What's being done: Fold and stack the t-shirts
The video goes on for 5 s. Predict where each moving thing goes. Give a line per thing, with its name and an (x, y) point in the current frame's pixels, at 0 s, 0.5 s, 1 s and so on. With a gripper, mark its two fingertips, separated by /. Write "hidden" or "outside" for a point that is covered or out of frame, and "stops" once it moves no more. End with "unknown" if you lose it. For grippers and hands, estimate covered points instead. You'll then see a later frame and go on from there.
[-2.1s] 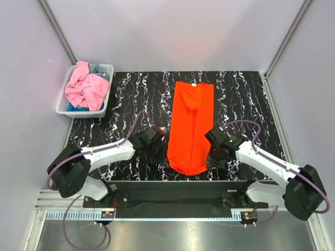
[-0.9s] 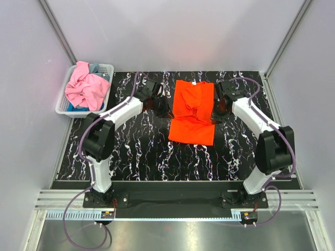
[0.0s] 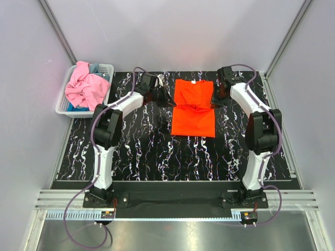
left gripper: (176, 105)/(174, 106) (176, 104)/(174, 105) (175, 98)/(173, 100) (176, 101)/(174, 103) (179, 99)/(176, 101) (179, 96)/(175, 99) (177, 98)/(173, 101) (171, 101)/(166, 104) (173, 120)/(168, 123) (176, 129)/(173, 132) (177, 131)/(174, 133)
right gripper: (210, 107)/(213, 108) (210, 108)/(212, 109) (211, 105)/(214, 108) (210, 107)/(213, 109) (211, 110)/(215, 112) (214, 112)/(217, 114) (214, 112)/(218, 114) (215, 109)/(220, 113) (215, 115)/(221, 118) (215, 126)/(220, 129) (216, 133)/(220, 135)

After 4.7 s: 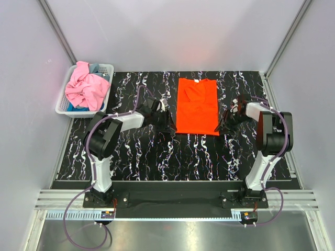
orange t-shirt: (197, 107) (198, 108) (198, 108) (198, 108) (198, 108) (196, 112) (184, 129) (181, 136) (182, 134) (183, 126) (181, 119)
left gripper: (177, 130)/(174, 132) (177, 131)/(174, 133) (179, 130)/(176, 132) (179, 131)/(176, 133) (178, 133)/(176, 135) (175, 137)/(173, 139) (162, 157)/(160, 159) (160, 165)/(158, 167) (159, 158)/(157, 160) (160, 138)/(158, 140) (160, 109)/(158, 111)
right gripper: (215, 131)/(219, 133) (217, 134)/(220, 136) (218, 135)/(220, 136) (217, 135)/(219, 137) (217, 136)/(219, 137) (215, 139)/(217, 140) (208, 154)/(210, 156) (207, 160)/(209, 162) (207, 156)/(210, 157) (208, 136)/(210, 137) (204, 108)/(206, 109)

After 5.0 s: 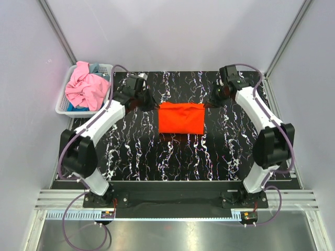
orange t-shirt: (181, 118) (182, 107) (182, 106) (182, 106) (182, 105) (182, 104) (182, 102) stops
left gripper: (160, 107)/(158, 109) (164, 91)/(163, 93) (165, 86)/(160, 90) (164, 91)/(159, 95) (167, 94)/(161, 98) (165, 94)/(160, 97) (164, 93)/(159, 96) (171, 94)/(165, 97) (178, 108)/(174, 111) (177, 107)/(172, 110) (174, 108)/(169, 110)
right gripper: (204, 106)/(206, 107) (203, 93)/(205, 94) (203, 91)/(208, 95) (204, 93)/(209, 97) (200, 95)/(205, 99) (200, 95)/(205, 99) (200, 95)/(205, 98) (199, 96)/(204, 100) (199, 100)/(204, 102) (200, 100)/(204, 102) (182, 103)/(187, 104)

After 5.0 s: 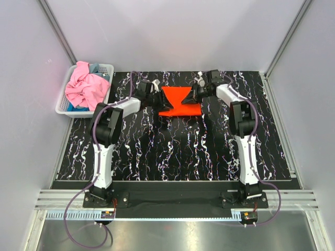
orange t-shirt: (180, 101) (183, 102) (183, 102) (183, 102) (183, 102) (192, 99) (224, 91) (234, 88) (241, 86) stops
left gripper: (174, 108)/(169, 110) (170, 111)/(165, 114) (166, 115)/(161, 117) (162, 118)/(156, 120) (160, 120)/(154, 122) (161, 121)/(156, 123) (165, 124)/(161, 126) (166, 124)/(161, 126) (167, 125)/(162, 127) (161, 114)/(155, 117) (153, 109)/(144, 117)
right gripper: (181, 103)/(186, 104) (193, 110)/(197, 111) (196, 106)/(201, 108) (200, 103)/(204, 105) (203, 101)/(205, 102) (211, 98)/(213, 99) (243, 92)/(245, 94) (252, 86)/(254, 87) (260, 82)/(262, 84) (251, 72)/(261, 80) (234, 85)/(248, 97)

